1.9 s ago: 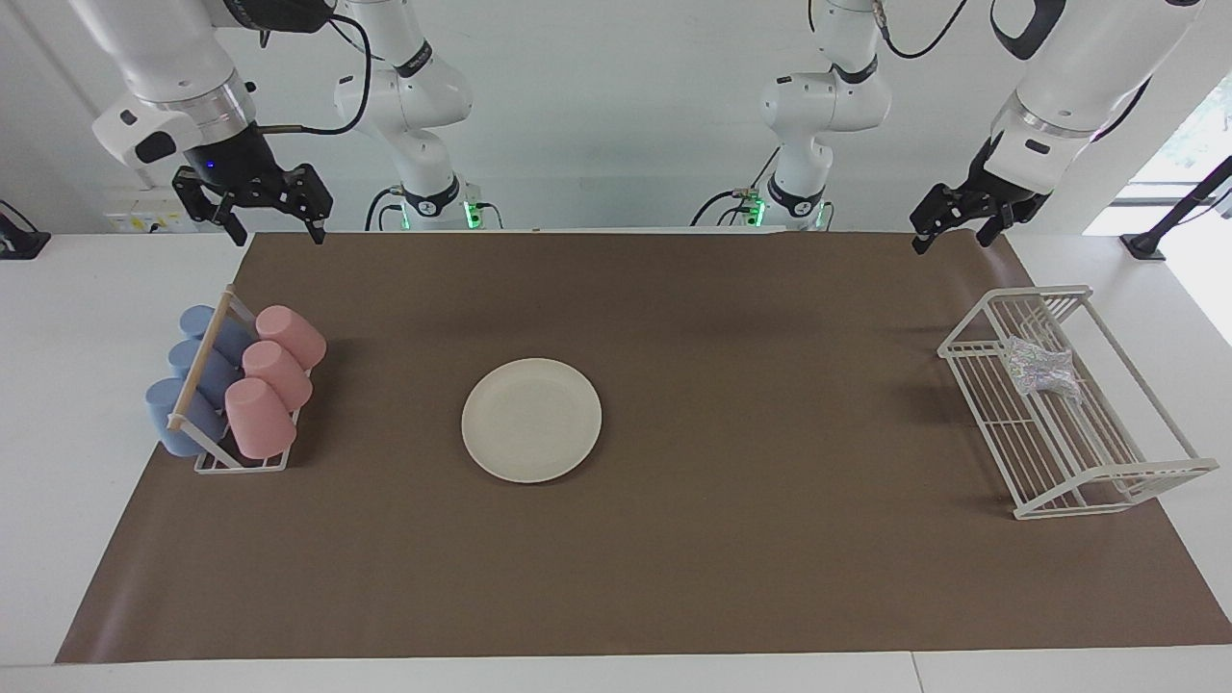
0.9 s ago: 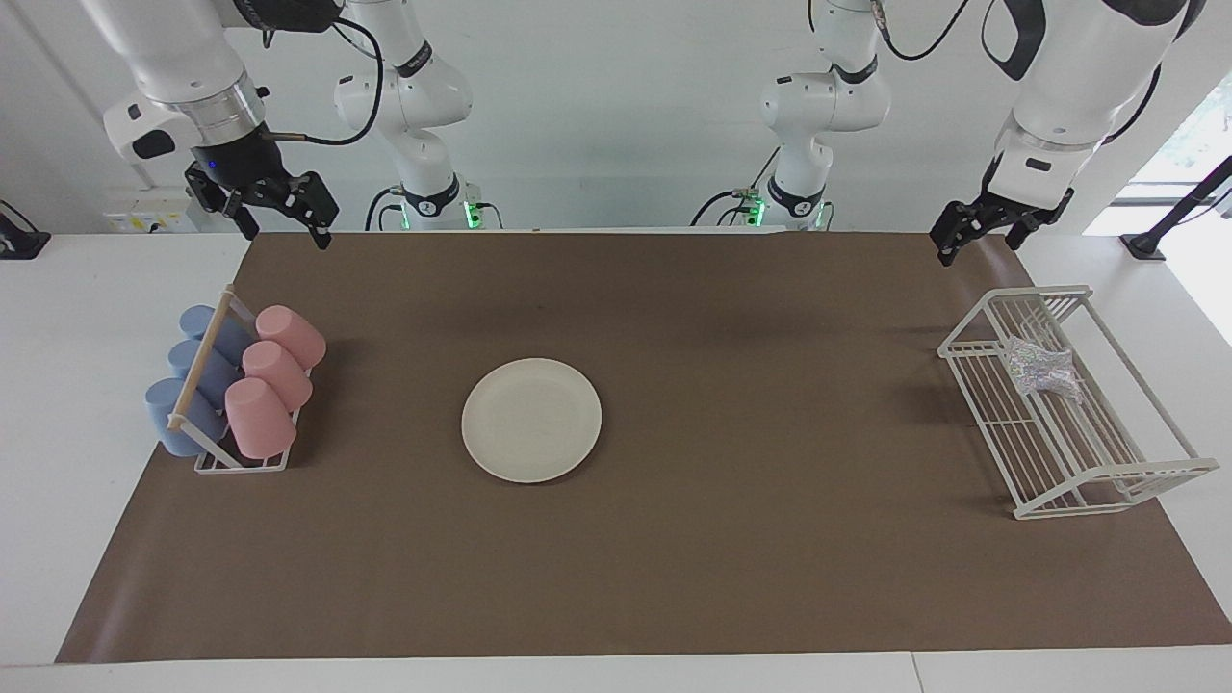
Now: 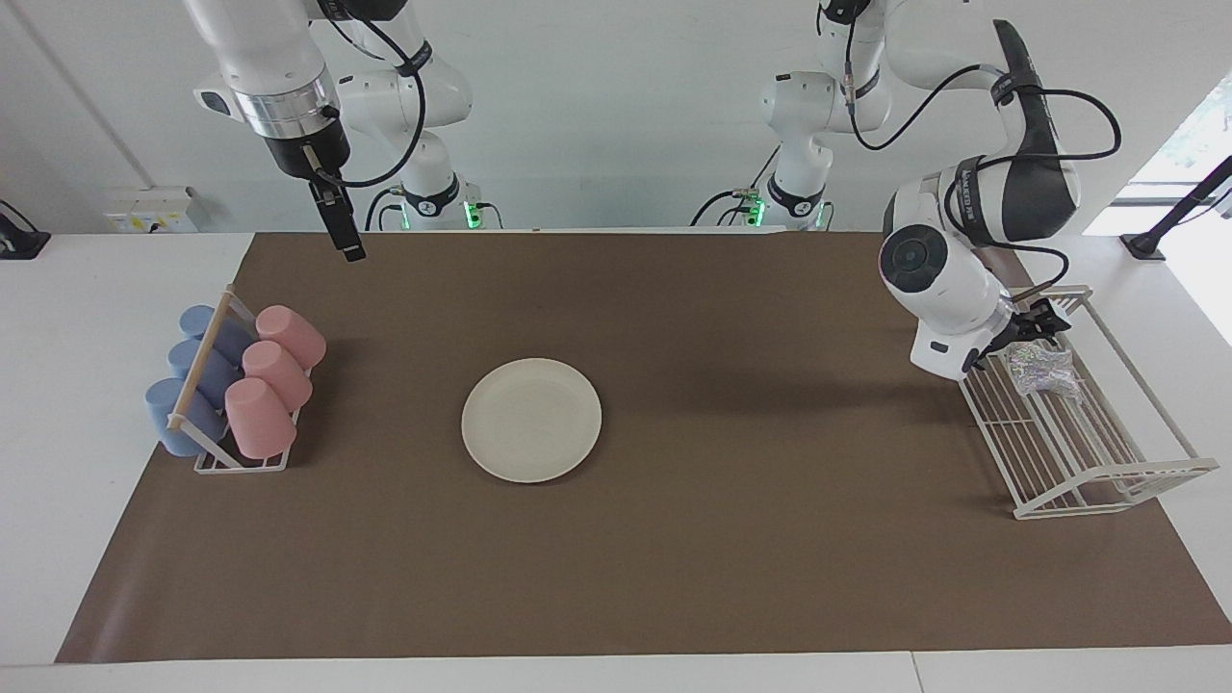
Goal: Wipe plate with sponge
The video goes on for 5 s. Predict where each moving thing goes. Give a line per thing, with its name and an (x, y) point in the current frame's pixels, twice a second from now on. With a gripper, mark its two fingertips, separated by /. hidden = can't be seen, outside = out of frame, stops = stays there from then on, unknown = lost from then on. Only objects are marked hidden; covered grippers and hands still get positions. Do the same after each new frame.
silver mesh sponge: (1040, 368) (1040, 368) (1044, 369) (1051, 371) (995, 328) (916, 279) (838, 256) (775, 250) (713, 245) (684, 242) (681, 241)
robot's left gripper: (986, 363)/(1052, 339) (992, 381)/(1056, 361) (1018, 374)/(1041, 366) (1035, 370)/(1038, 369) (1007, 316)/(1010, 314) (920, 258)/(923, 257) (846, 240)/(847, 240) (782, 234)/(783, 236) (732, 234)/(732, 235) (706, 234)/(706, 235) (706, 234)/(706, 236)
robot's right gripper: (341, 210)/(356, 257) (357, 203)/(366, 252) (461, 199)/(467, 243) (462, 214)/(467, 262) (487, 220)/(491, 264) (509, 214)/(505, 259) (525, 213)/(520, 258) (591, 213)/(597, 261) (606, 213)/(613, 260) (627, 206)/(634, 251) (661, 210)/(668, 251)

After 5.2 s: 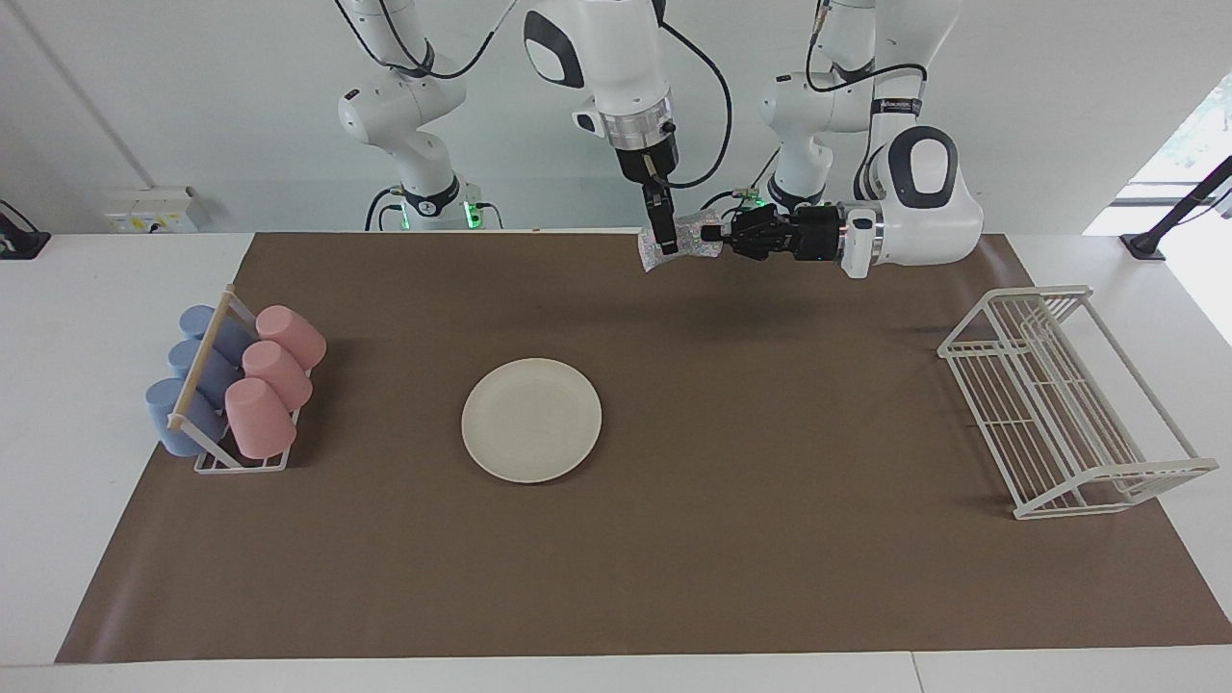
silver mesh sponge: (680, 241) (680, 242) (680, 243) (676, 244) (628, 290) (557, 361) (552, 379) (541, 390) (514, 402) (527, 399) (545, 394)
robot's left gripper: (706, 234)/(706, 236) (706, 234)/(706, 236) (705, 233)/(705, 234) (712, 223)/(710, 244) (739, 228)/(749, 256) (794, 245)/(820, 268) (841, 257)/(882, 272) (845, 261)/(888, 274) (845, 262)/(889, 274) (856, 275)/(900, 287) (863, 284)/(910, 294)
robot's right gripper: (664, 212)/(671, 253) (670, 226)/(674, 250) (675, 238)/(675, 243) (673, 239)/(674, 243) (620, 298)/(622, 302) (542, 368)/(544, 371) (543, 379)/(544, 382) (536, 394)/(538, 397) (500, 407)/(502, 410) (529, 398)/(531, 401) (532, 402)/(534, 405)

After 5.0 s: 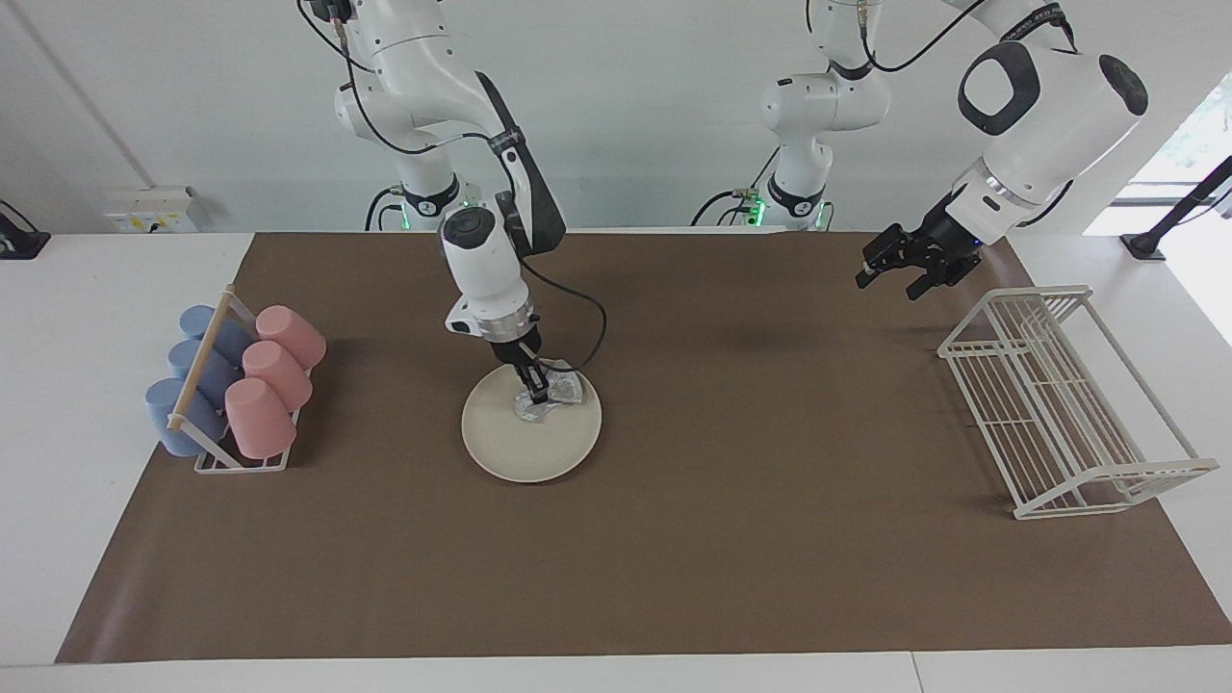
silver mesh sponge: (549, 393) (507, 409) (549, 396) (567, 389) (579, 310) (591, 253) (617, 242) (626, 248) stops
robot's left gripper: (863, 283)/(910, 294) (864, 285)/(912, 295) (860, 285)/(908, 295) (853, 284)/(902, 295) (811, 270)/(848, 281) (766, 244)/(779, 261) (700, 218)/(710, 240) (651, 224)/(666, 245) (648, 236)/(658, 250) (648, 240)/(649, 241) (652, 240)/(653, 241)
robot's right gripper: (536, 400)/(538, 403) (495, 415)/(497, 418) (547, 400)/(549, 403) (558, 395)/(560, 398) (572, 308)/(574, 312) (577, 230)/(578, 234) (622, 240)/(623, 244) (617, 249)/(618, 252) (617, 248)/(618, 252) (616, 248)/(617, 252) (551, 226)/(570, 253)

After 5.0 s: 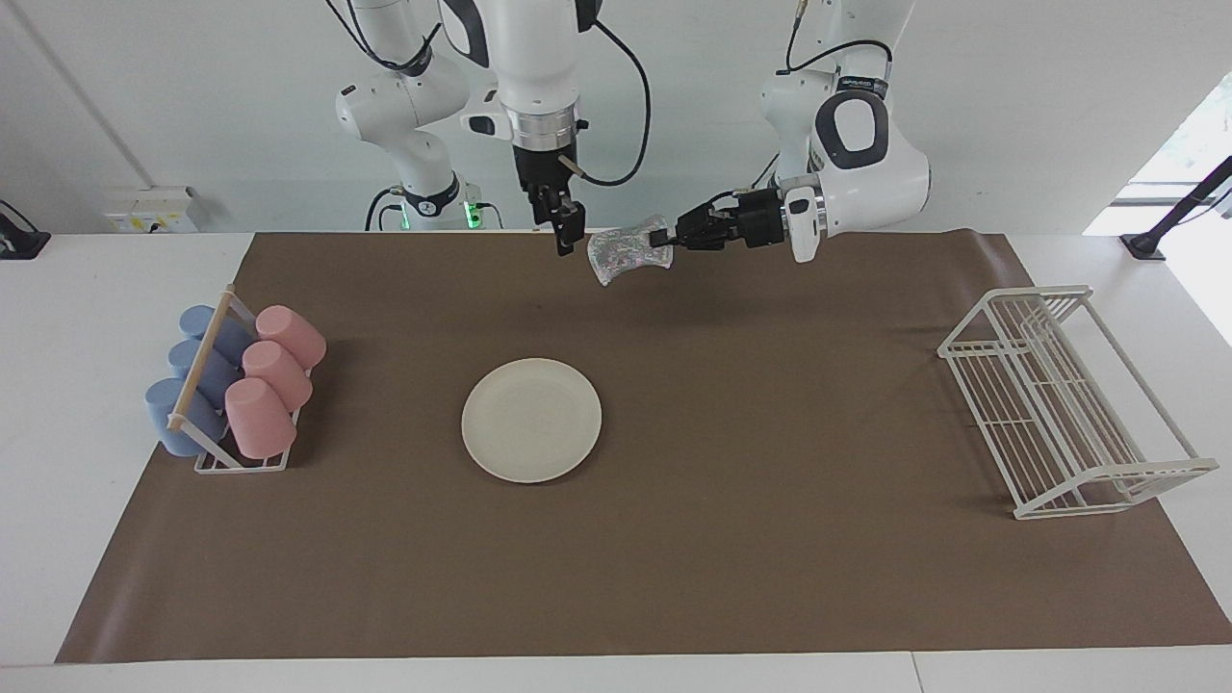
silver mesh sponge: (629, 250) (669, 266) (731, 277) (798, 286) (881, 293) (964, 309) (1038, 335) (1058, 357) (1057, 369) stops
robot's left gripper: (654, 240)/(655, 241) (694, 256)/(695, 257) (749, 260)/(750, 260) (807, 279)/(810, 279) (882, 272)/(885, 271) (980, 288)/(984, 286) (1046, 318)/(1049, 316) (1034, 356)/(1036, 354) (1032, 366)/(1041, 358) (1008, 383)/(1054, 341) (992, 371)/(1046, 327)
robot's right gripper: (543, 225)/(565, 253) (415, 226)/(460, 259) (321, 244)/(381, 260) (277, 254)/(344, 256) (250, 260)/(319, 259) stops

